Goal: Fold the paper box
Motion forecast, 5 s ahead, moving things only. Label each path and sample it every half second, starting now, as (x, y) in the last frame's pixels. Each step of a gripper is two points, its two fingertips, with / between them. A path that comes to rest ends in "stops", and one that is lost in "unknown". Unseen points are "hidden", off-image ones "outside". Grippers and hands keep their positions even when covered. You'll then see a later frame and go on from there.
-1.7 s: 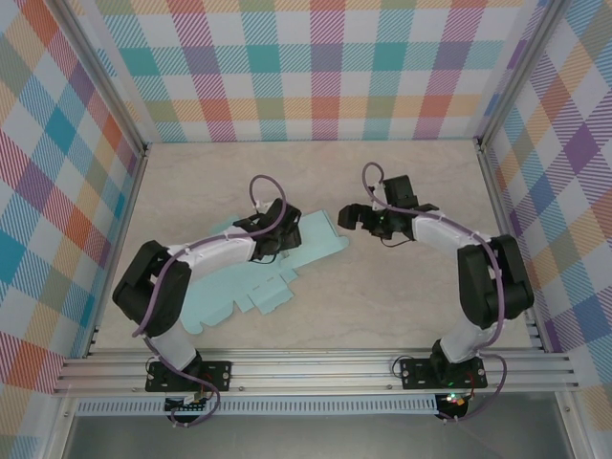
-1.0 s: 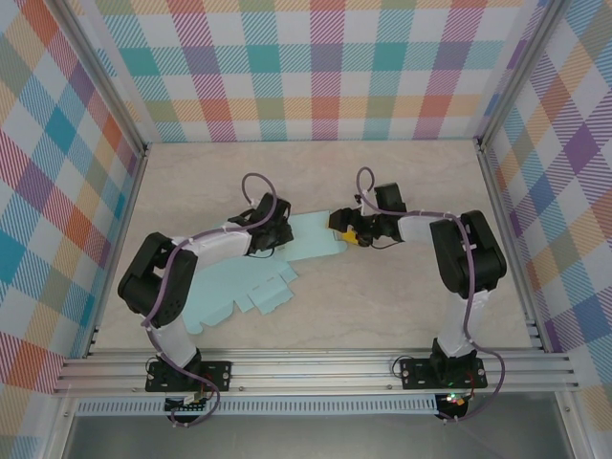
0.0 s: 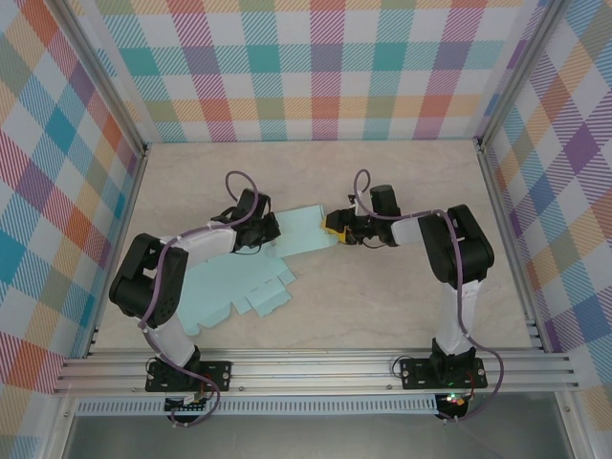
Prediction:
folded light blue paper box: (302, 230) (301, 230) (298, 227) (297, 225) (303, 227) (315, 231) (322, 234) (323, 236) (323, 236) (321, 242) (319, 248)
robot's left gripper: (273, 231)/(275, 231) (272, 229)/(272, 229) (268, 228)/(268, 228) (270, 227)/(270, 227) (260, 234)/(270, 229) (276, 244)/(301, 271) (289, 240)/(308, 271) (295, 234)/(312, 265) (306, 236)/(315, 257) (305, 246)/(310, 259) (300, 251)/(303, 263)
robot's right gripper: (320, 226)/(327, 233) (318, 226)/(327, 235) (315, 223)/(327, 233) (309, 219)/(315, 226) (316, 225)/(321, 232) (332, 232)/(336, 242) (338, 233)/(342, 243) (339, 235)/(342, 245) (338, 236)/(341, 246) (337, 235)/(342, 249) (357, 226)/(369, 240)

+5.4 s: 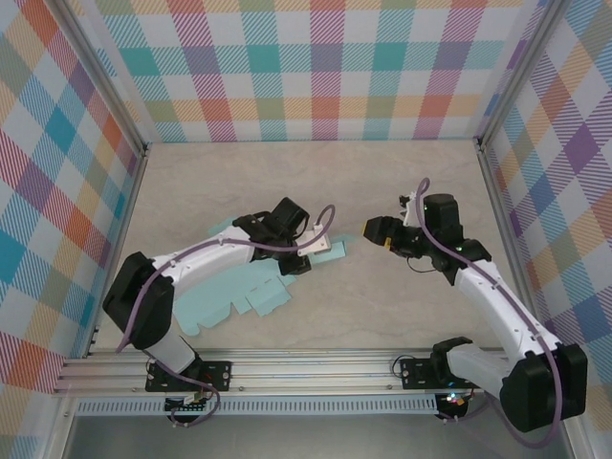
robot's left gripper: (303, 254)/(306, 265) (307, 242)/(313, 261) (306, 235)/(314, 260) (285, 208)/(309, 234) (265, 242)/(292, 249) (276, 231)/(295, 237) (279, 234)/(291, 238) (280, 236)/(288, 239) (285, 237)/(289, 239) stops
robot's right gripper: (362, 230)/(376, 237) (355, 226)/(370, 229) (351, 216)/(366, 218) (354, 218)/(370, 217) (345, 230)/(360, 220) (340, 228)/(355, 218) (340, 228)/(352, 219) (341, 234)/(350, 228) (338, 236)/(346, 231) (344, 233)/(352, 229) (346, 235)/(352, 232)

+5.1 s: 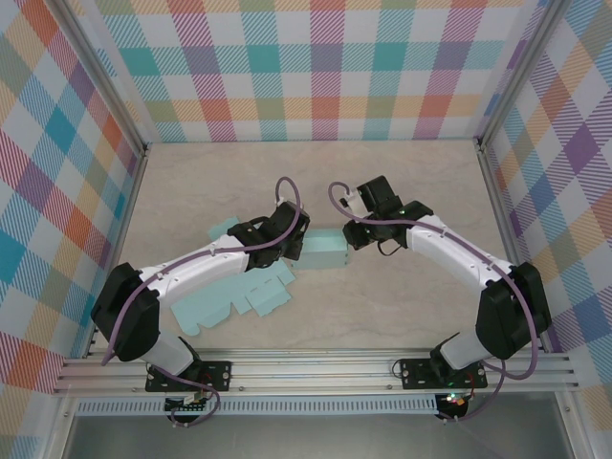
robot's left gripper: (288, 237)/(290, 237) (291, 236)/(291, 236) (289, 235)/(289, 235) (289, 236)/(289, 236) (287, 237)/(287, 237) (288, 239)/(288, 239) (293, 235)/(293, 235) (294, 234)/(294, 234) (289, 241)/(308, 243) (275, 238)/(309, 235) (274, 242)/(301, 238)

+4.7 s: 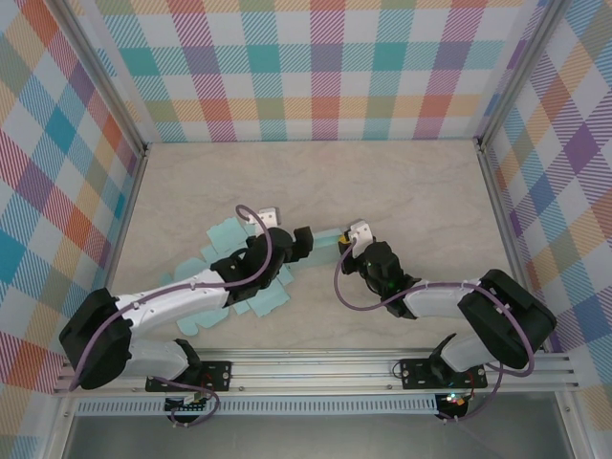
robot's left gripper: (269, 234)/(302, 229) (280, 241)/(302, 237) (286, 241)/(301, 237) (288, 240)/(297, 237) (289, 237)/(293, 236) (292, 236)/(294, 235) (292, 236)/(292, 236) (291, 236)/(291, 236) (285, 222)/(304, 228) (305, 229)/(322, 250) (310, 235)/(316, 245)
robot's right gripper: (341, 238)/(342, 238) (340, 242)/(343, 240) (330, 238)/(363, 234) (325, 256)/(352, 258) (326, 260)/(355, 263) (323, 241)/(352, 246) (340, 239)/(354, 242) (351, 233)/(351, 233) (348, 235)/(349, 235) (347, 236)/(349, 237) (348, 241)/(356, 243)

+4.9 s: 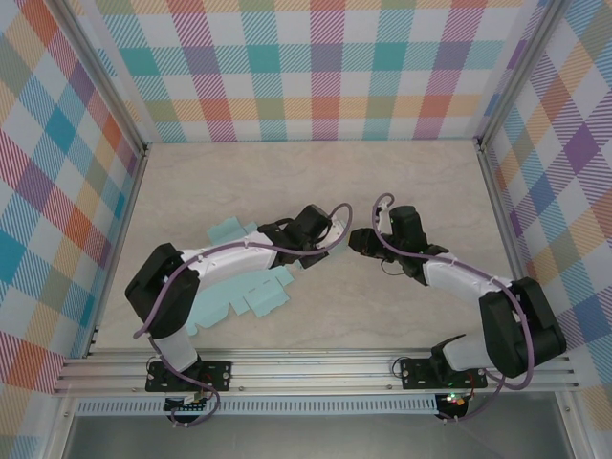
folded light blue paper box: (321, 243) (339, 232) (378, 212) stops
flat light blue box blank: (227, 277) (227, 277) (227, 277) (227, 277) (227, 277) (227, 277) (227, 277) (226, 276) (223, 275) (235, 270) (268, 247)
robot's left gripper: (310, 234)/(318, 249) (326, 223)/(330, 233) (370, 204)/(374, 216) (361, 208)/(372, 238) (281, 209)/(316, 224) (204, 263)/(236, 250) (180, 283)/(206, 265) (180, 285)/(207, 268) (200, 285)/(222, 277) (196, 262)/(225, 251) (213, 206)/(242, 206)
robot's right gripper: (348, 239)/(352, 240) (373, 234)/(401, 236) (408, 245)/(438, 248) (429, 247)/(455, 255) (393, 236)/(420, 244) (319, 260)/(350, 264) (298, 282)/(326, 286) (269, 296)/(287, 301) (272, 297)/(278, 299) (292, 278)/(292, 278) (321, 257)/(322, 257)

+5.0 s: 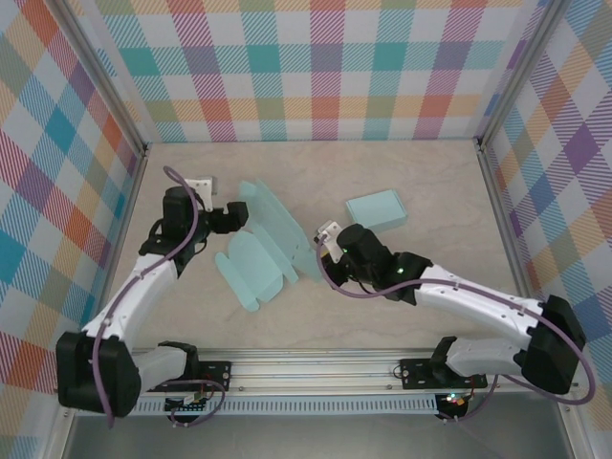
flat light blue box blank: (268, 247) (275, 241) (274, 243) (275, 241) (284, 232) (287, 233) (298, 239) (306, 241) (309, 246) (308, 252) (305, 256)
robot's left gripper: (213, 207)/(242, 206) (236, 187)/(259, 201) (247, 169)/(264, 188) (261, 184)/(269, 197) (265, 193)/(266, 195) (263, 192)/(263, 193) (253, 222)/(253, 222) (257, 225)/(258, 225) (261, 228)/(261, 228) (259, 231)/(259, 231) (251, 220)/(266, 235)
robot's right gripper: (321, 257)/(322, 257) (327, 256)/(328, 255) (327, 256)/(328, 255) (326, 254)/(326, 254) (334, 243)/(334, 242) (342, 231)/(343, 230) (336, 217)/(343, 209) (335, 218)/(350, 196) (341, 213)/(353, 195) (342, 217)/(351, 204) (344, 216)/(345, 215)

